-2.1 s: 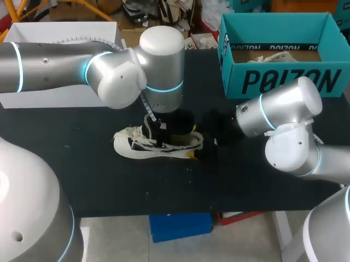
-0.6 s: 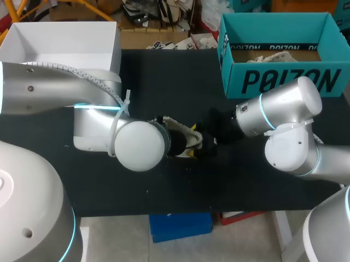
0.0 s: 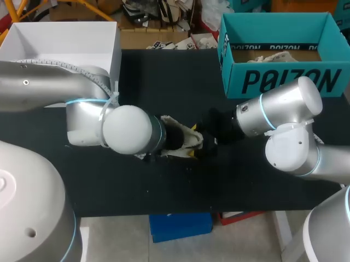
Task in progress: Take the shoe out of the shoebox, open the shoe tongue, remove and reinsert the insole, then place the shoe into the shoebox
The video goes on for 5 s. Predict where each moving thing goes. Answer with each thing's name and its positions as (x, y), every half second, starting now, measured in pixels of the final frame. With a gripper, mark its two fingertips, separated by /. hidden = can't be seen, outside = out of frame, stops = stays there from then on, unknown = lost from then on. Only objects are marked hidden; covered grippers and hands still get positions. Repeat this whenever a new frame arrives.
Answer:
blue and white insole: hidden (166, 140) (168, 140) (171, 140) (172, 140) (173, 140) (172, 136) (177, 122) (175, 111) (167, 105) (167, 99)
robot's left gripper: (164, 138)/(164, 139) (163, 136)/(163, 137) (164, 134)/(164, 136) (173, 130)/(172, 142) (180, 131)/(179, 143) (188, 134)/(187, 140) (183, 135)/(183, 137) (187, 119)/(188, 121) (191, 93)/(192, 95) (168, 86)/(168, 88) (167, 74)/(167, 75)

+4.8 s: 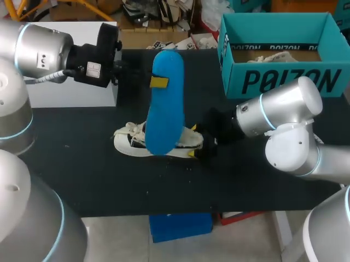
blue and white insole: (166, 104) (169, 93) (172, 84) stops
robot's left gripper: (167, 82)/(167, 83) (166, 66)/(165, 67) (166, 58)/(165, 58) stops
robot's right gripper: (187, 155)/(189, 136) (187, 155)/(189, 136) (187, 155)/(189, 136) (193, 153)/(195, 130) (197, 147)/(198, 124) (193, 145)/(192, 122) (188, 144)/(186, 121) (185, 145)/(183, 123) (185, 144)/(184, 121) (191, 144)/(191, 121) (192, 147)/(194, 124)

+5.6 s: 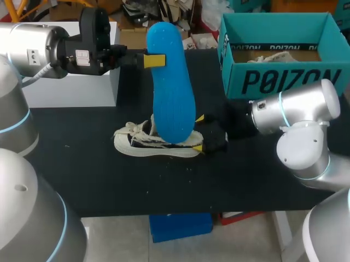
canvas sneaker: (159, 140) (159, 140) (159, 140) (159, 140) (159, 140) (159, 140) (159, 137) (162, 131) (175, 114) (184, 103) (176, 102)
robot's right gripper: (193, 148)/(195, 126) (197, 151)/(198, 129) (197, 136)/(198, 114) (182, 133)/(185, 113) (172, 134)/(175, 114) (168, 135)/(171, 121) (169, 128)/(169, 127) (168, 126)/(168, 126) (191, 106)/(191, 106) (197, 95)/(198, 95) (189, 100)/(189, 100)

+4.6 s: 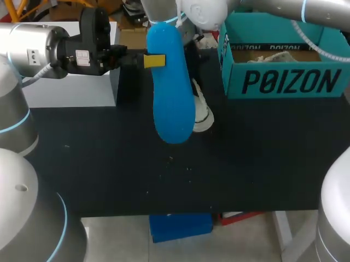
canvas sneaker: (185, 103) (174, 102) (171, 114) (171, 122) (172, 125) stops
blue and white insole: (172, 85) (172, 85) (172, 85) (172, 85) (172, 85) (172, 85) (172, 85) (172, 85) (172, 85) (175, 93) (176, 100)
robot's left gripper: (165, 58)/(165, 59) (165, 58)/(165, 59) (165, 58)/(165, 59) (165, 58)/(165, 59) (165, 58)/(165, 59) (165, 58)/(165, 59) (165, 58)/(165, 59) (165, 58)/(165, 59) (165, 58)/(165, 59) (166, 59)/(165, 60) (171, 92)/(171, 94)
robot's right gripper: (198, 95)/(198, 95) (186, 103)/(186, 103) (183, 115)/(183, 115) (180, 124)/(181, 124) (179, 128)/(189, 128) (171, 108)/(198, 113) (183, 99)/(210, 107) (193, 90)/(215, 103) (197, 79)/(210, 97) (203, 74)/(202, 94) (207, 76)/(198, 94)

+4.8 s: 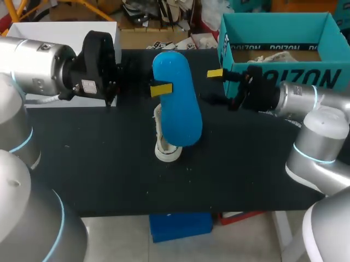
blue and white insole: (178, 99) (174, 102) (167, 136) (160, 165) (152, 184) (142, 188) (141, 160) (149, 137) (154, 118) stops
robot's left gripper: (172, 83)/(171, 85) (170, 93)/(169, 96) (170, 125)/(170, 128) (151, 176)/(150, 179) (149, 209)/(149, 210) (130, 217)/(130, 217) (141, 186)/(141, 187) (146, 159)/(146, 159) (151, 140)/(151, 141) stops
robot's right gripper: (206, 75)/(199, 94) (207, 76)/(198, 94) (207, 76)/(198, 94) (207, 76)/(198, 94) (207, 76)/(198, 94) (207, 76)/(198, 94) (207, 76)/(198, 94) (207, 76)/(198, 94) (207, 76)/(198, 94) (203, 81)/(196, 100) (186, 87)/(186, 106)

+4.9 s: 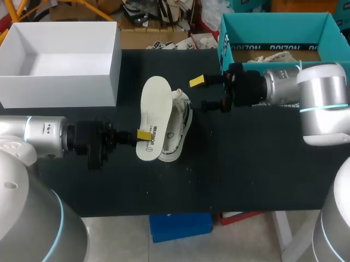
robot's left gripper: (151, 138)/(151, 139) (151, 138)/(151, 139) (151, 138)/(151, 139) (151, 138)/(151, 139) (151, 138)/(151, 139) (140, 131)/(131, 141) (134, 128)/(114, 131) (143, 134)/(115, 129) (161, 128)/(127, 124) (167, 134)/(132, 130) (165, 136)/(130, 133)
robot's right gripper: (189, 85)/(189, 105) (173, 93)/(175, 111) (162, 98)/(164, 116) (158, 101)/(160, 112) (159, 106)/(159, 107) stops

